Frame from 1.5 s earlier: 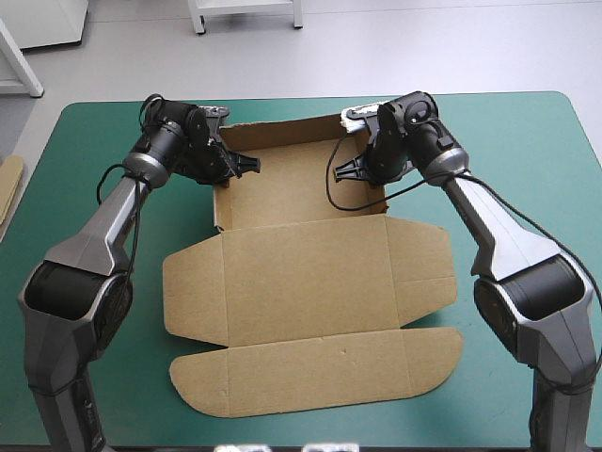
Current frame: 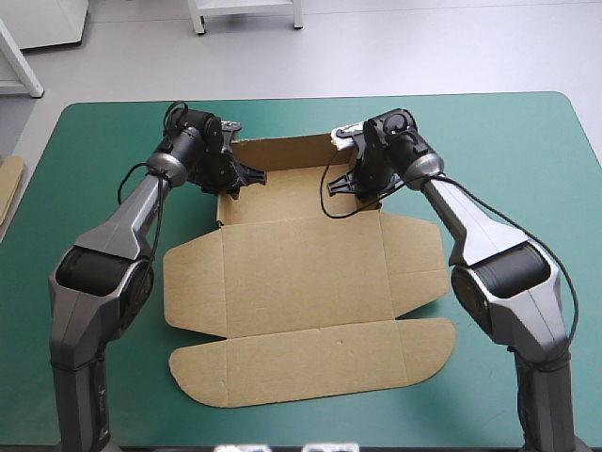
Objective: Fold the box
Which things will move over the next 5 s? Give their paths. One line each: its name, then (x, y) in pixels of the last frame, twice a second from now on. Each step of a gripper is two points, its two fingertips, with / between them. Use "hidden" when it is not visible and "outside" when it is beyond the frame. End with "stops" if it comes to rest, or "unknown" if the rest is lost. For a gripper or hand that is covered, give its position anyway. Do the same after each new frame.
brown cardboard box: (305, 273) (305, 273) (304, 273) (304, 273) (304, 273) (304, 273) (304, 273) (304, 273) (306, 274) (316, 273) (349, 264)
left gripper: (225, 196)/(235, 198) (215, 189)/(254, 191) (218, 175)/(254, 175) (223, 160)/(251, 157) (204, 185)/(230, 184) (181, 215)/(207, 218) (161, 242)/(186, 248) stops
right gripper: (362, 200)/(372, 198) (348, 189)/(382, 182) (343, 165)/(378, 163) (339, 138)/(371, 144) (346, 142)/(379, 146) (355, 151)/(389, 150) (361, 161)/(396, 156) (352, 178)/(388, 175) (359, 183)/(380, 180) (375, 181)/(381, 180) (413, 179)/(420, 178)

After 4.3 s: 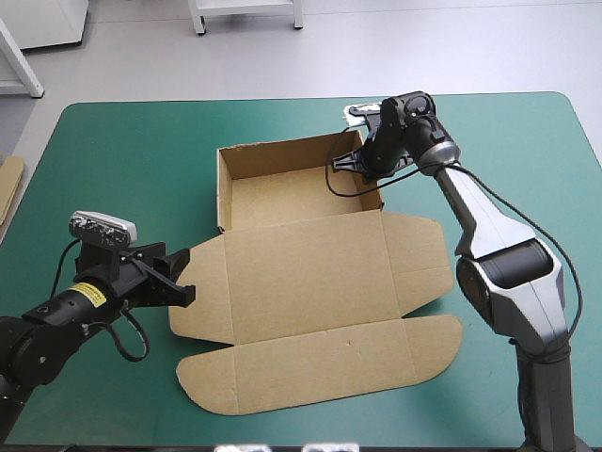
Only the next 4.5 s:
brown cardboard box: (309, 276) (327, 268) (388, 258) (449, 248) (496, 247) (522, 249) stops
right gripper: (367, 183)/(373, 182) (388, 179)/(395, 178) (459, 179)/(466, 179) (532, 180)/(538, 181) (589, 185)/(592, 187) outside outside outside outside (384, 197)/(416, 181)

